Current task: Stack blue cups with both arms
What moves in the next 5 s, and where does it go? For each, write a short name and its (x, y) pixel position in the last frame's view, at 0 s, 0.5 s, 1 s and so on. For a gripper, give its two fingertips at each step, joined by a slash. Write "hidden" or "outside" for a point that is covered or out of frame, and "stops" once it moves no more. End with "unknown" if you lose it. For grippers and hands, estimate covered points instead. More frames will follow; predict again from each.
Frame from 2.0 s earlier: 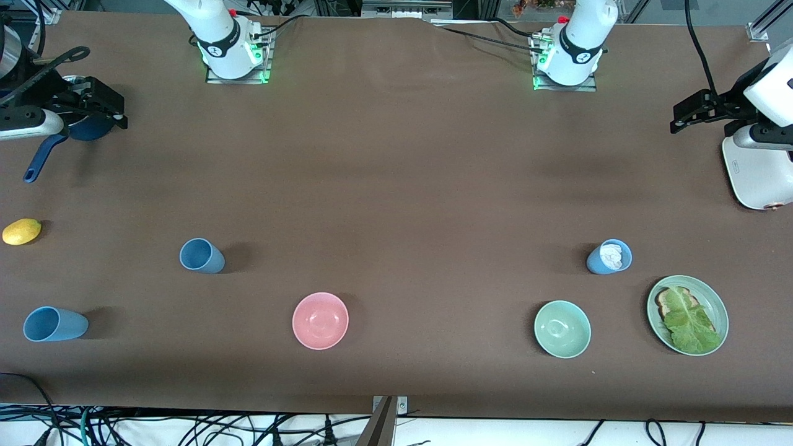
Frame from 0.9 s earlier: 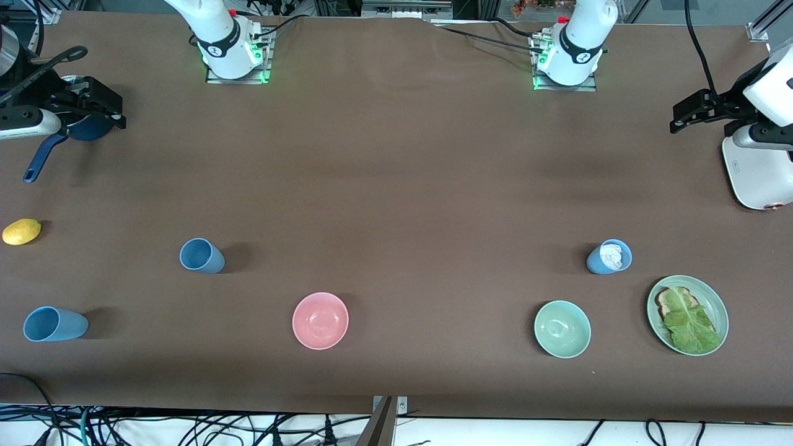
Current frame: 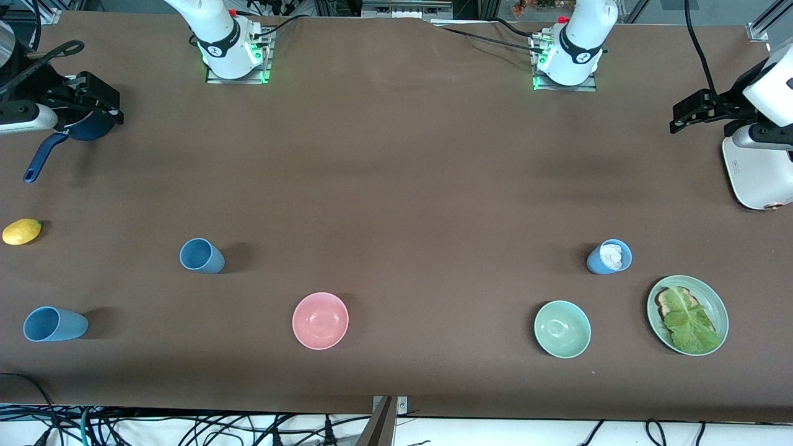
robot's left gripper: (673, 128)/(724, 131) (673, 128)/(724, 131) (673, 128)/(724, 131) (673, 128)/(724, 131) (674, 128)/(725, 131) (667, 130)/(718, 135) (673, 148)/(719, 154) (663, 183)/(705, 189) (643, 207)/(681, 213) (627, 228)/(663, 234) (623, 240)/(658, 245)
robot's right gripper: (65, 127)/(119, 121) (63, 131)/(117, 126) (63, 133)/(117, 128) (62, 134)/(116, 129) (61, 137)/(116, 133) (63, 138)/(118, 134) (68, 142)/(122, 137) (71, 143)/(125, 138) (71, 145)/(125, 140) (75, 153)/(128, 150) (80, 165)/(129, 162)

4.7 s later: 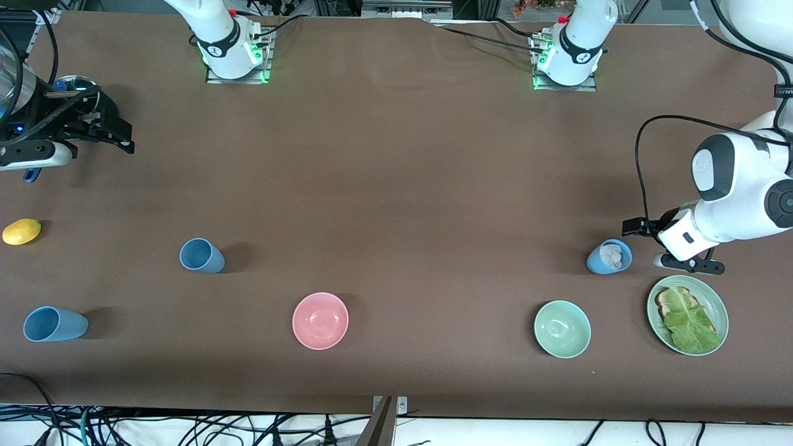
blue cup with white contents: (610, 256) (610, 256) (610, 256) (611, 257) (612, 259) (615, 254) (623, 237) (617, 218) (558, 208) (482, 190) (417, 184)
robot's left gripper: (625, 233)/(661, 238) (621, 242)/(656, 247) (616, 250)/(651, 255) (608, 259)/(641, 264) (615, 265)/(625, 266) (619, 261)/(622, 262) (632, 240)/(635, 241) (632, 221)/(635, 222) (562, 207)/(565, 206) (493, 191)/(496, 190) (415, 177)/(417, 176)
robot's right gripper: (78, 154)/(130, 150) (84, 179)/(133, 177) (110, 232)/(153, 228) (129, 253)/(168, 249) (144, 254)/(180, 251) (150, 256)/(184, 253) (158, 258)/(187, 255) (172, 259)/(190, 257) (180, 258)/(189, 257) stops

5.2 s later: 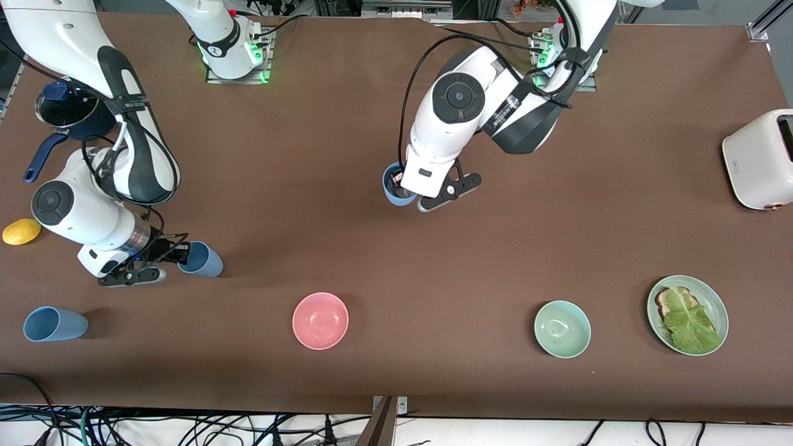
empty blue cup: (200, 259) (195, 255) (179, 237) (163, 219) (149, 203) (158, 195) (181, 191) (210, 191) (248, 194) (289, 199) (320, 203)
blue cup with white contents: (400, 185) (408, 211) (406, 225) (405, 236) (405, 239) (404, 242) stops
robot's left gripper: (411, 182)/(413, 181) (418, 209)/(420, 208) (412, 220)/(414, 219) (414, 234)/(416, 233) (412, 238)/(416, 236) (409, 243)/(423, 235) (404, 248)/(434, 235) (400, 248)/(431, 236) (397, 243)/(430, 230) (400, 234)/(434, 222) (442, 215)/(482, 206)
robot's right gripper: (180, 261)/(182, 261) (173, 259)/(175, 259) (172, 249)/(174, 249) (137, 220)/(139, 220) (118, 202)/(120, 201) (122, 200)/(125, 200) (142, 197)/(144, 197) (189, 194)/(192, 194) (222, 194)/(224, 194) (269, 199)/(271, 199) (279, 200)/(282, 200)

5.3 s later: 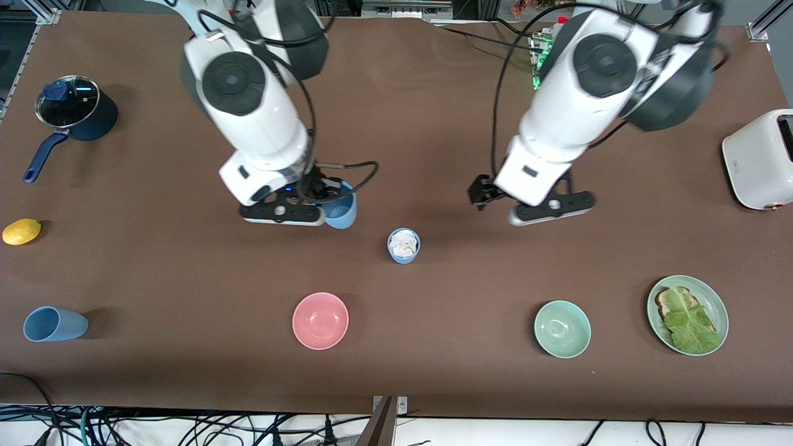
empty blue cup: (338, 206) (398, 214) (401, 220) (404, 224) (403, 229) (403, 235) stops
robot's left gripper: (481, 205)/(525, 197) (587, 207)/(634, 195) (658, 213)/(711, 209) (681, 199)/(735, 196) (707, 171)/(756, 165) (699, 169)/(748, 165) (701, 165)/(753, 170) (700, 160)/(752, 166) (709, 149)/(763, 155) (695, 137)/(749, 144) (689, 126)/(742, 130)
robot's right gripper: (314, 204)/(316, 204) (377, 209)/(379, 210) (380, 215)/(382, 215) (384, 215)/(386, 216) (384, 222)/(386, 223) (383, 230)/(385, 230) (382, 233)/(384, 234) (384, 235)/(386, 235) (377, 234)/(395, 237) (356, 227)/(392, 235) (259, 214)/(304, 218)

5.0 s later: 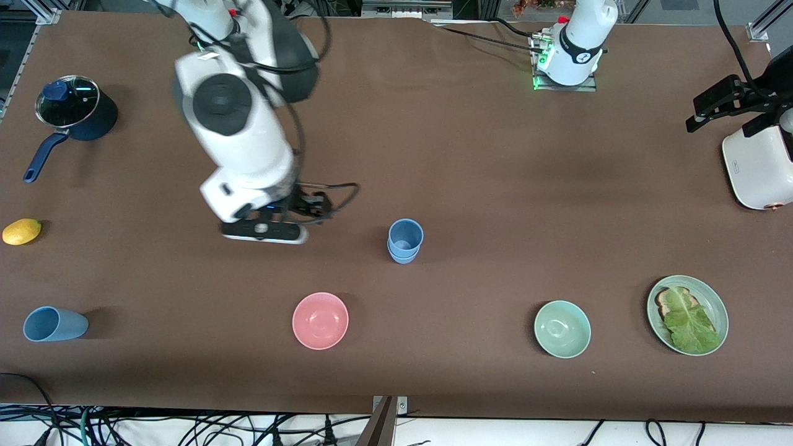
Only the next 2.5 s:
robot's right gripper: (271, 216)/(315, 221) (141, 169)/(190, 169) (87, 143)/(137, 143) (81, 142)/(131, 143) (74, 141)/(124, 142) (75, 141)/(125, 142)

